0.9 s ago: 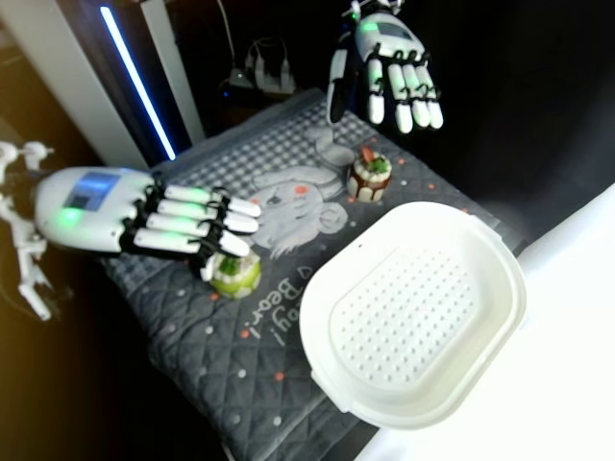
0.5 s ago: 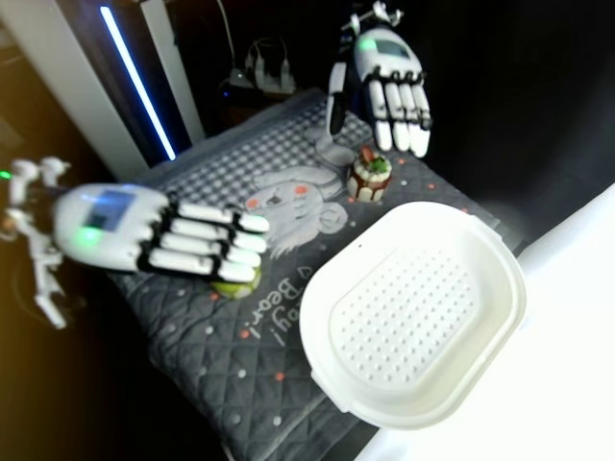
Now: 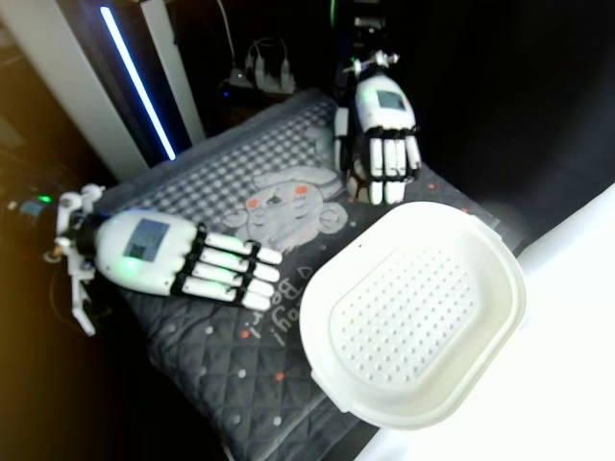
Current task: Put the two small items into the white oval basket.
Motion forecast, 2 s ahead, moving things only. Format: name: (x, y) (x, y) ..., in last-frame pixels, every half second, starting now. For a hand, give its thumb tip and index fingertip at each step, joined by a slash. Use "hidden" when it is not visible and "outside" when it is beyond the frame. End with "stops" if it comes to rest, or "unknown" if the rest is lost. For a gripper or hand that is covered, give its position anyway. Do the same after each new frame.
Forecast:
brown toy cake: (369, 177) (370, 155) (410, 121) (437, 187) (445, 255)
left robot hand: (217, 299)/(281, 257) (208, 308)/(259, 261) (231, 295)/(297, 238) (317, 341)/(377, 281) (387, 348)/(430, 272)
right robot hand: (340, 171)/(376, 203) (353, 177)/(377, 180) (390, 148)/(419, 141) (414, 209)/(463, 211) (390, 214)/(495, 254)

